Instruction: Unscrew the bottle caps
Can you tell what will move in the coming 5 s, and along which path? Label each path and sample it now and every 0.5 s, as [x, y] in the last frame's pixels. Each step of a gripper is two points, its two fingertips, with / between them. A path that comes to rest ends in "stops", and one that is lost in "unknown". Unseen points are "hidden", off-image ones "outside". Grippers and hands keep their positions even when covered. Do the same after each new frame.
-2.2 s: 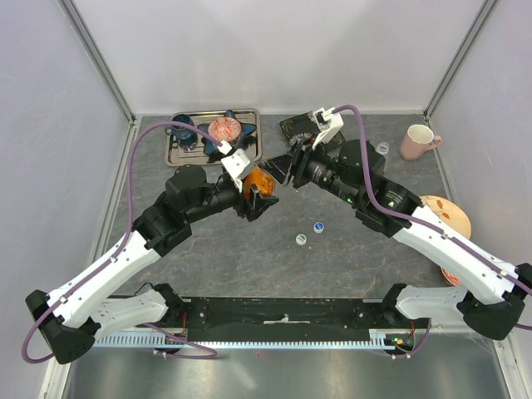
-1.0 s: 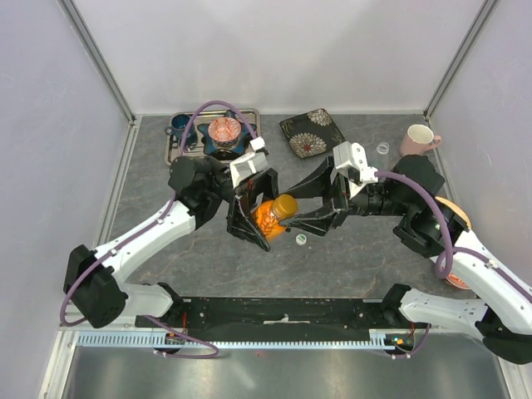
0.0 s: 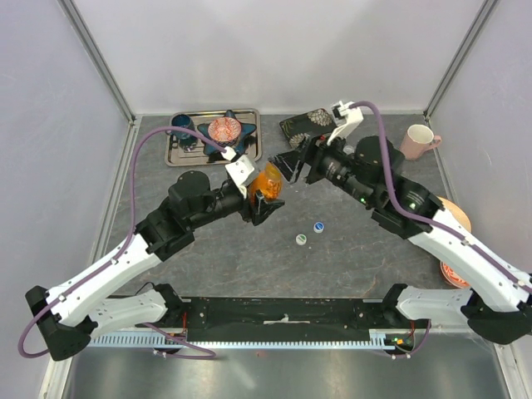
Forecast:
patterned orange bottle: [265, 184] [263, 183] [263, 183] [264, 185] [268, 199] [268, 218] [268, 220] [267, 222] [268, 208] [268, 190] [258, 179]
orange bottle cap: [274, 168] [270, 168] hidden hidden [278, 182] [282, 205] [282, 206] [282, 208] [283, 204] [285, 198] [299, 162]
robot's left gripper: [270, 181]/[284, 200] [265, 177]/[281, 195] [265, 177]/[281, 195] [266, 178]/[281, 196] [294, 209]/[287, 232] [289, 230]/[270, 248] [287, 229]/[269, 247] [289, 229]/[271, 247] [287, 236]/[268, 254] [289, 204]/[279, 222] [269, 184]/[275, 201]
robot's right gripper: [271, 156]/[293, 149] [264, 158]/[286, 153] [263, 160]/[279, 157] [263, 162]/[274, 158] [274, 190]/[278, 175] [273, 220]/[270, 201] [275, 217]/[273, 198] [276, 217]/[274, 199] [275, 227]/[270, 209] [277, 205]/[278, 187] [289, 165]/[299, 155]

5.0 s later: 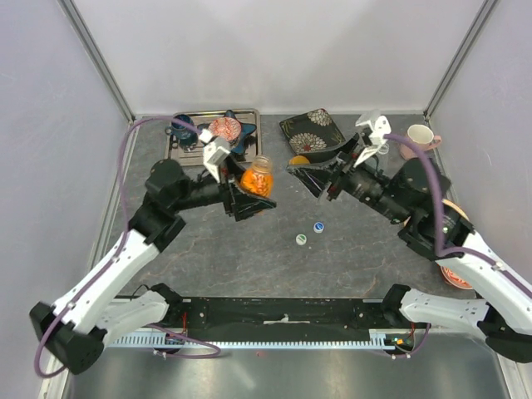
patterned orange bottle: [258, 179] [214, 183] [215, 191] [218, 192] [234, 194] [252, 206] [254, 206] [266, 196] [291, 170] hidden [297, 188]
orange bottle cap: [299, 162] hidden hidden [282, 239] stops
robot's left gripper: [270, 185]/[275, 202] [227, 180]/[241, 195] [225, 192]/[240, 205] [225, 193]/[240, 206] [239, 197]/[252, 211] [264, 211]/[268, 229] [266, 209]/[271, 226] [258, 199]/[270, 221] [210, 193]/[234, 206] [206, 200]/[229, 213] [209, 201]/[233, 214]
robot's right gripper: [289, 165]/[299, 155] [286, 226]/[297, 222] [277, 239]/[287, 235] [271, 240]/[291, 233] [270, 153]/[297, 149] [252, 185]/[272, 173] [251, 196]/[262, 187] [258, 189]/[267, 183] [293, 155]/[308, 154] [293, 171]/[305, 170] [293, 168]/[305, 168]

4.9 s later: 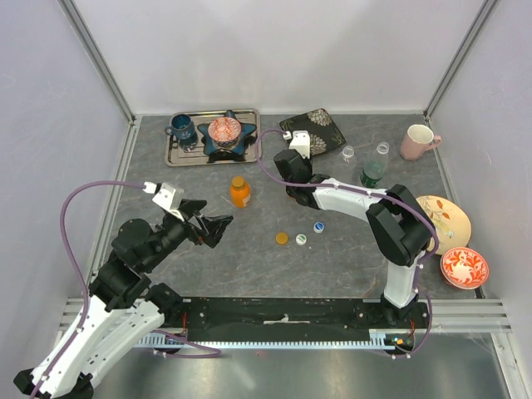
orange juice bottle: [239, 193] [239, 193] [239, 193] [239, 193] [239, 193] [239, 193] [244, 196] [253, 193] [258, 194] stops
orange bottle cap: [239, 181] [239, 181] [239, 181] [239, 181] [239, 181] [239, 181] hidden hidden hidden [274, 180] [271, 179]
robot's left gripper: [208, 201]/[232, 214] [211, 201]/[234, 214] [211, 201]/[235, 214] [211, 202]/[235, 215] [188, 199]/[216, 204] [184, 200]/[213, 205] [185, 201]/[213, 206] [191, 167]/[222, 171] [263, 166]/[269, 183] [271, 185]/[269, 207] [274, 196]/[273, 213]
robot's right gripper: [293, 168]/[305, 168] [296, 175]/[308, 175] [294, 185]/[314, 184] [286, 171]/[311, 170] [224, 180]/[248, 169] [230, 187]/[253, 177] [237, 186]/[248, 181] [263, 159]/[277, 155] [277, 181]/[288, 175] [266, 186]/[275, 179] [262, 185]/[271, 178]

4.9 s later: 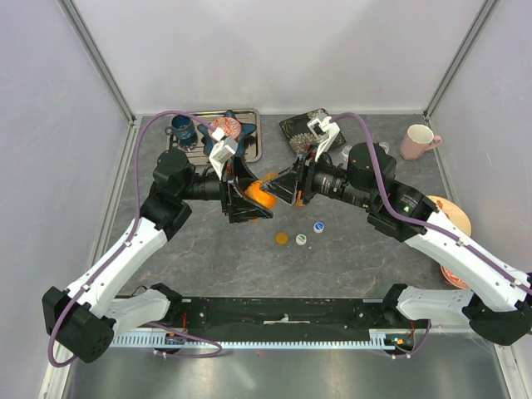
orange juice bottle: [260, 196] [259, 187] [256, 182] [254, 180] [255, 186] [262, 212] [262, 222] [261, 219] [270, 196] [269, 185] [263, 182]
orange bottle cap: [271, 180] [269, 172] hidden hidden hidden [270, 197] [273, 206] [274, 204] [279, 182] hidden hidden
robot's left gripper: [274, 195]/[273, 213] [269, 187]/[275, 204] [258, 177]/[274, 192] [254, 175]/[272, 190] [257, 179]/[273, 195] [283, 208]/[276, 230] [279, 232]/[263, 250] [281, 219]/[270, 241] [278, 188]/[284, 208] [265, 176]/[282, 192] [262, 175]/[280, 191]
robot's right gripper: [262, 185]/[271, 178] [261, 175]/[282, 163] [261, 152]/[284, 150] [256, 158]/[268, 156] [253, 163]/[264, 160] [263, 193]/[266, 180] [268, 223]/[265, 206] [263, 222]/[267, 190] [267, 164]/[285, 144] [261, 150]/[286, 146] [259, 159]/[275, 157]

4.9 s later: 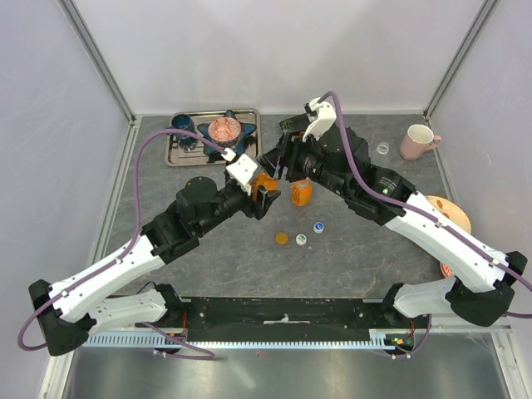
orange juice bottle: [263, 182] [261, 185] [265, 201] [266, 216] [267, 220] [236, 186] [209, 182] [202, 184] [204, 185] [243, 199] [262, 210]
orange bottle cap: hidden hidden [274, 183] [279, 204] [290, 204] hidden hidden hidden [258, 239] stops
robot's left gripper: [262, 175]/[280, 191] [260, 177]/[278, 193] [278, 195]/[285, 219] [286, 236]/[272, 257] [287, 218]/[279, 237] [238, 180]/[253, 193] [203, 178]/[223, 185] [204, 182]/[223, 190] [204, 184]/[224, 191] [245, 197]/[258, 212] [271, 211]/[275, 229]
robot's right gripper: [258, 159]/[276, 156] [260, 164]/[272, 161] [264, 187]/[271, 176] [275, 230]/[272, 212] [279, 216]/[279, 199] [295, 185]/[306, 180] [265, 228]/[275, 224] [254, 236]/[264, 232] [252, 233]/[272, 225] [266, 157]/[292, 151] [257, 192]/[275, 178]

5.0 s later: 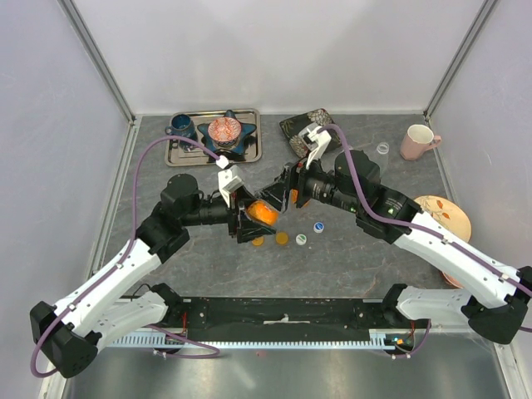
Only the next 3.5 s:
orange juice bottle: [263, 211] [263, 208] [265, 184] [266, 171] hidden hidden [264, 181] [264, 181]
robot's left gripper: [271, 211]/[276, 229] [269, 205]/[276, 222] [255, 192]/[271, 212] [189, 198]/[218, 198] [188, 203]/[216, 203] [189, 203]/[218, 203] [190, 203]/[219, 203] [209, 211]/[236, 210]
robot's right gripper: [257, 193]/[275, 180] [258, 200]/[269, 191] [261, 190]/[270, 184] [265, 158]/[277, 156] [260, 169]/[271, 166] [256, 172]/[278, 168] [261, 135]/[292, 133] [309, 185]/[340, 177]

